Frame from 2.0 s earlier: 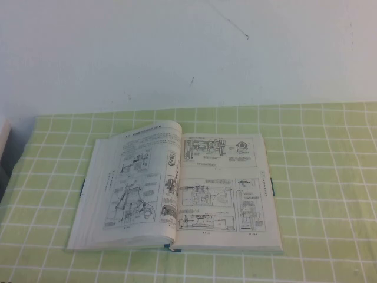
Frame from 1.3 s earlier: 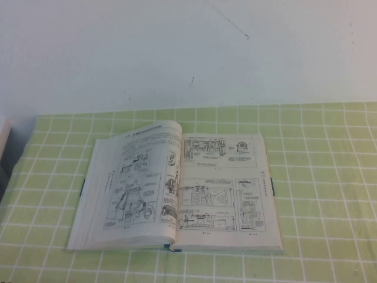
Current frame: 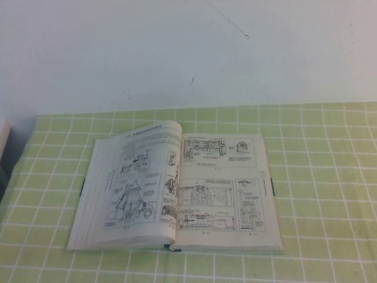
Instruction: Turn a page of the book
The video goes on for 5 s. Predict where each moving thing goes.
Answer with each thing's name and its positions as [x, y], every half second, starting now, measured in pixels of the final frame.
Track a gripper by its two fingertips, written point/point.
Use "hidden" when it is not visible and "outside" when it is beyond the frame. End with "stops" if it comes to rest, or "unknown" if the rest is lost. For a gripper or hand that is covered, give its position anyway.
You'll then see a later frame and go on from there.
robot's left gripper: outside outside outside [39, 155]/[39, 155] [141, 122]/[141, 122] [169, 140]/[169, 140] [170, 162]/[170, 162] [170, 161]/[170, 161] [170, 162]/[171, 162] [174, 160]/[174, 160] [175, 160]/[175, 160]
robot's right gripper: outside outside outside outside outside [312, 166]/[323, 166] [274, 175]/[285, 173] [261, 187]/[273, 187] [256, 190]/[267, 190] [247, 183]/[257, 185] [253, 172]/[264, 173]

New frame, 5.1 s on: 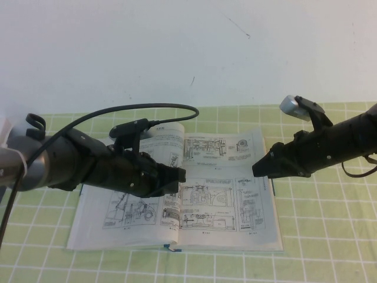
printed book page: [225, 190] [226, 191] [225, 191] [222, 189] [217, 187] [223, 189] stops
robot's right gripper: [254, 172]/[266, 173] [260, 184]/[273, 185] [257, 190]/[270, 192] [254, 189]/[266, 191] [244, 183]/[252, 186] [256, 195]/[267, 196] [258, 192]/[269, 192] [258, 193]/[269, 194] [255, 185]/[266, 187] [260, 178]/[272, 179] [262, 187]/[275, 187]

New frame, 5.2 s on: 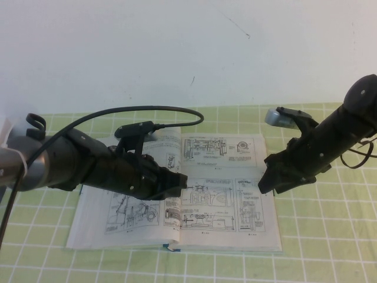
printed book page: [226, 191] [226, 191] [225, 191] [225, 191] [224, 190] [218, 187] [213, 183] [219, 187] [225, 190] [224, 191] [220, 190]
robot's left gripper: [178, 163]/[178, 163] [179, 165]/[179, 165] [181, 165]/[181, 165] [181, 165]/[182, 165] [181, 165]/[182, 165] [182, 165]/[182, 165] [182, 165]/[182, 165] [181, 131]/[181, 131] [179, 141]/[179, 141] [171, 168]/[171, 168] [171, 168]/[171, 168]
robot's right gripper: [261, 188]/[275, 188] [259, 189]/[272, 189] [250, 191]/[262, 190] [255, 192]/[267, 191] [258, 193]/[270, 191] [251, 188]/[263, 187] [236, 183]/[247, 184] [215, 174]/[223, 178] [220, 165]/[227, 168] [265, 194]/[277, 193] [255, 197]/[267, 197]

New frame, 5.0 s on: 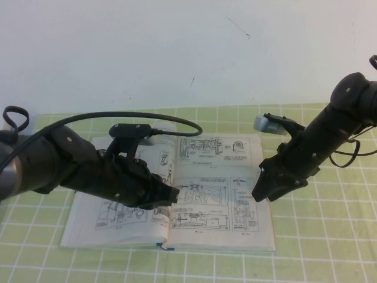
robot's left gripper: [171, 168]/[171, 168] [163, 157]/[163, 157] [156, 177]/[156, 177] stops
robot's right gripper: [255, 197]/[267, 197] [255, 198]/[266, 197] [257, 202]/[268, 201] [254, 189]/[265, 188] [247, 189]/[259, 189] [258, 182]/[270, 180] [246, 190]/[258, 188] [251, 192]/[263, 190] [251, 191]/[263, 189] [252, 191]/[264, 189] [255, 192]/[267, 189]

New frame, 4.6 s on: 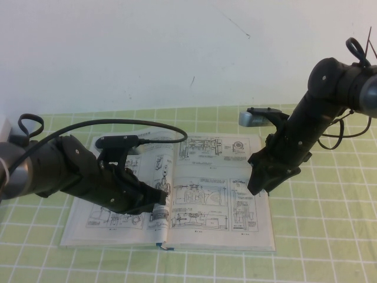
printed book page: [219, 190] [219, 190] [211, 187] [209, 186] [207, 185] [204, 184] [207, 187] [204, 185] [195, 177] [190, 174] [190, 173]
robot's left gripper: [157, 179]/[157, 179] [157, 179]/[157, 179] [156, 179]/[156, 179] [158, 179]/[158, 179] [159, 179]/[159, 179] [171, 182]/[171, 182] [202, 160]/[202, 161] [193, 176]/[193, 176] [246, 189]/[246, 189] [303, 201]/[303, 201] [246, 207]/[246, 207]
robot's right gripper: [252, 191]/[264, 189] [253, 191]/[265, 189] [241, 185]/[252, 183] [226, 177]/[236, 177] [210, 162]/[216, 165] [210, 166]/[219, 165] [199, 175]/[207, 173] [211, 181]/[219, 178] [201, 171]/[209, 171] [192, 164]/[200, 164] [192, 163]/[200, 164]

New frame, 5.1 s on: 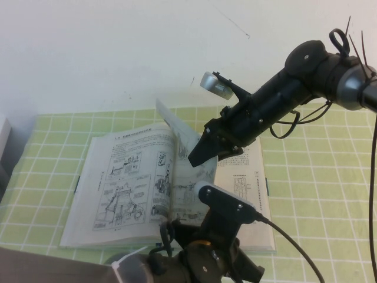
printed book page: [190, 173] [186, 159] [182, 157] [178, 157] [170, 161] [146, 173] [128, 183] stops
robot's left gripper: [239, 209]/[239, 209] [215, 200]/[215, 200] [194, 193]/[194, 193] [188, 192]/[188, 192] [179, 183]/[179, 183] [163, 173]/[163, 173] [240, 141]/[240, 141] [252, 143]/[252, 143] [151, 157]/[151, 157] [78, 156]/[78, 156] [55, 162]/[56, 162]
robot's right gripper: [192, 163]/[199, 164] [185, 143]/[192, 144] [202, 120]/[210, 118] [238, 199]/[246, 195] [241, 220]/[242, 220] [242, 220]/[242, 220] [289, 156]/[289, 156] outside outside outside outside

